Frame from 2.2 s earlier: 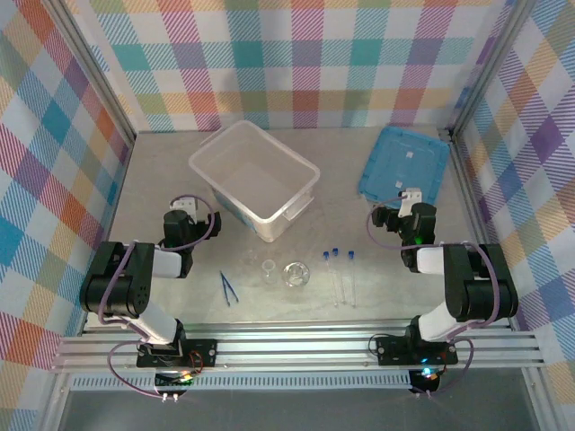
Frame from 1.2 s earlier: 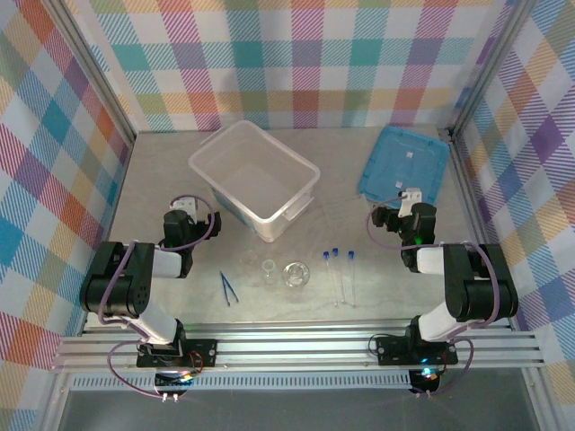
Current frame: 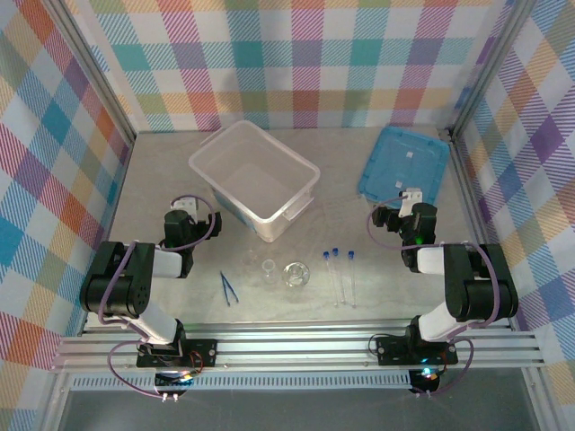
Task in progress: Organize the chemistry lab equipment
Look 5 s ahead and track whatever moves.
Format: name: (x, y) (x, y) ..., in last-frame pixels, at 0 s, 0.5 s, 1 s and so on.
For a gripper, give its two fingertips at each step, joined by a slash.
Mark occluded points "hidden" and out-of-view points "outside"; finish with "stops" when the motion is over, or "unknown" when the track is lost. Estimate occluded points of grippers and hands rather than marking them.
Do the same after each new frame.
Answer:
robot's left gripper: (185, 214)/(214, 213) (185, 214)/(214, 213) (156, 216)/(187, 204) (153, 226)/(184, 211) (162, 233)/(196, 221) (212, 230)/(238, 233) (273, 238)/(291, 248) (292, 245)/(308, 256) stops
robot's right gripper: (379, 205)/(409, 205) (379, 205)/(409, 205) (387, 197)/(418, 199) (412, 197)/(440, 216) (380, 219)/(412, 230) (360, 245)/(383, 247) (350, 261)/(367, 261) (346, 263)/(358, 262) stops

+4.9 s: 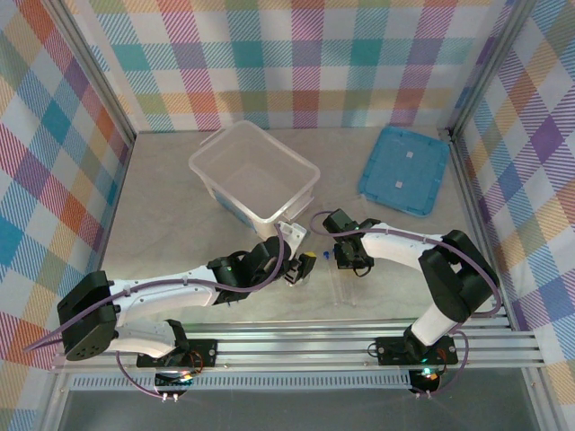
blue-capped test tube: (352, 278) (353, 277) (357, 272) (364, 266) (372, 260) (379, 252) (384, 247) (386, 243) (384, 240) (378, 235) (374, 231)
robot's left gripper: (296, 244)/(312, 255) (301, 241)/(317, 252) (307, 240)/(324, 251) (311, 241)/(328, 252) (319, 242)/(335, 254) (325, 244)/(342, 257) (328, 244)/(345, 256) (335, 240)/(352, 251) (344, 243)/(360, 253) (357, 244)/(371, 252) (366, 243)/(375, 247)
robot's right gripper: (350, 261)/(354, 261) (354, 261)/(357, 261) (359, 252)/(362, 253) (369, 244)/(371, 245) (379, 240)/(381, 241) (384, 232)/(387, 232) (389, 228)/(391, 228) (393, 222)/(395, 223) (392, 218)/(394, 219) (383, 213)/(385, 214) (380, 212)/(382, 213)

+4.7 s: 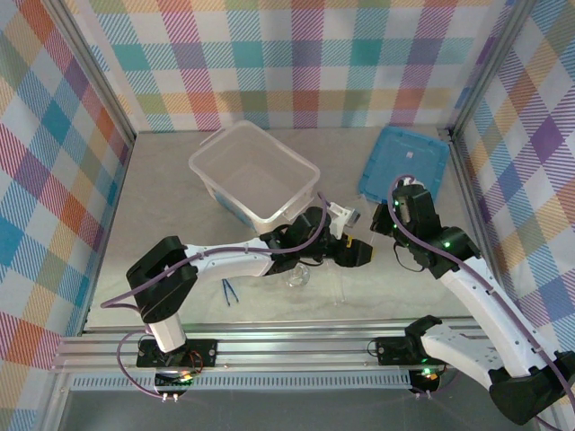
blue-capped test tube: (375, 233) (374, 231) (374, 229) (375, 227) (375, 226) (372, 224) (369, 222) (368, 223) (367, 224) (366, 226) (364, 229)
robot's left gripper: (362, 245)/(374, 251) (366, 242)/(375, 246) (367, 244)/(373, 246) (369, 245)/(372, 246) (370, 245)/(372, 246) (364, 242)/(367, 243) (361, 238)/(363, 239) (360, 237)/(362, 239) (359, 238)/(361, 240) (357, 241)/(359, 243) (355, 242)/(357, 245)
robot's right gripper: (380, 211)/(382, 211) (379, 212)/(381, 213) (381, 210)/(382, 211) (381, 209)/(383, 211) (381, 210)/(384, 211) (377, 206)/(390, 213) (379, 203)/(397, 210) (379, 205)/(396, 213) (376, 207)/(391, 215) (374, 208)/(388, 215) (372, 210)/(384, 217)

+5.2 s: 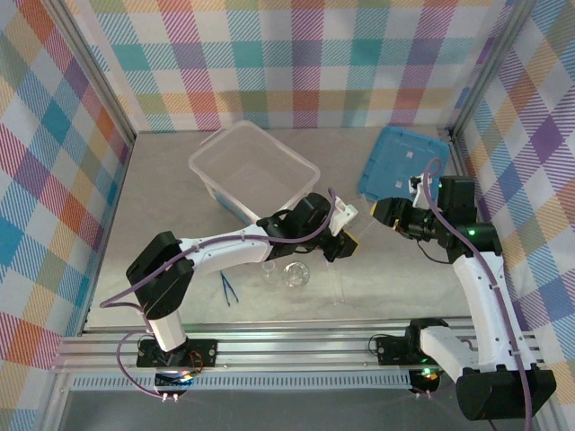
robot's left gripper: (355, 243)/(357, 245) (351, 234)/(353, 236) (351, 234)/(353, 236) (350, 235)/(352, 238) (348, 239)/(350, 241) (347, 243)/(349, 245) (347, 242)/(348, 245) (346, 241)/(349, 245) (345, 239)/(350, 247) (343, 237)/(351, 249) (341, 233)/(352, 248)
robot's right gripper: (373, 210)/(384, 217) (372, 213)/(384, 221) (370, 213)/(384, 222) (369, 214)/(381, 223) (367, 214)/(377, 221) (368, 213)/(372, 217) stops

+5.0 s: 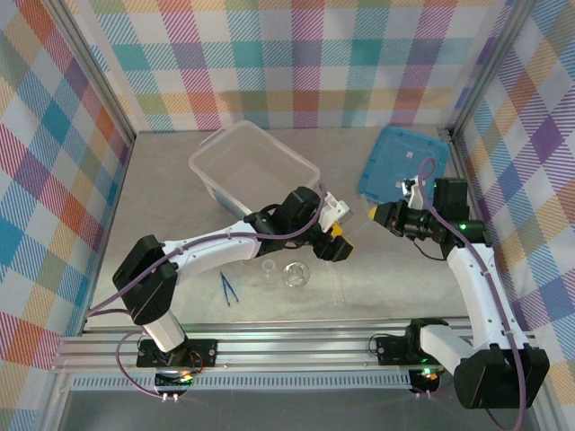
blue-capped test tube: (359, 229) (361, 229) (361, 228) (353, 218) (346, 207) (330, 198) (328, 193) (330, 191) stops
robot's left gripper: (341, 233)/(352, 247) (334, 219)/(348, 233) (318, 209)/(335, 222) (311, 208)/(329, 220) (291, 215)/(311, 227) (268, 224)/(289, 233) (263, 227)/(284, 237) (262, 229)/(283, 238) (262, 229)/(283, 238) (263, 230)/(284, 239) (271, 230)/(292, 240)
robot's right gripper: (371, 215)/(373, 216) (372, 216)/(374, 217) (377, 214)/(379, 215) (365, 202)/(368, 202) (349, 184)/(353, 184) (334, 174)/(338, 174) (332, 175)/(335, 174) (330, 176)/(334, 176) (330, 179)/(333, 179) (330, 178)/(339, 178) (338, 171)/(351, 171)

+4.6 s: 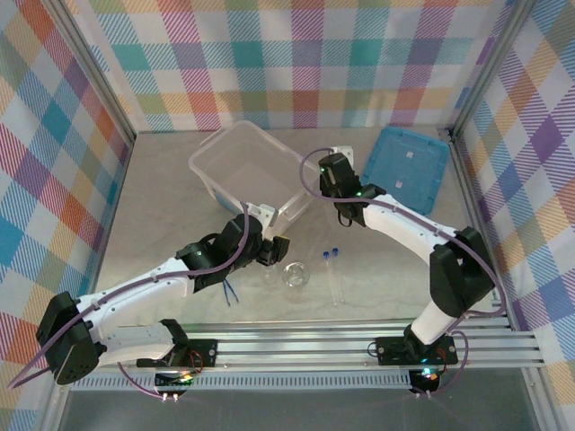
blue-capped test tube: (340, 276) (340, 276) (340, 276) (340, 276) (340, 276) (340, 276) (340, 275) (342, 275) (345, 270) (357, 252) (365, 244)
robot's left gripper: (264, 230)/(285, 240) (276, 231)/(296, 242) (295, 238)/(315, 250) (296, 237)/(315, 249) (292, 238)/(311, 249) (287, 241)/(307, 252) (286, 240)/(306, 251) (288, 240)/(308, 251) (289, 240)/(309, 252) (307, 240)/(325, 252) (334, 248)/(350, 257)
robot's right gripper: (330, 176)/(341, 176) (340, 175)/(354, 175) (348, 222)/(363, 222) (343, 255)/(354, 254) (337, 257)/(347, 256) (333, 257)/(343, 256) (336, 257)/(345, 256) (339, 257)/(347, 256) (343, 256)/(347, 256) (363, 228)/(367, 229) (371, 219)/(374, 221)

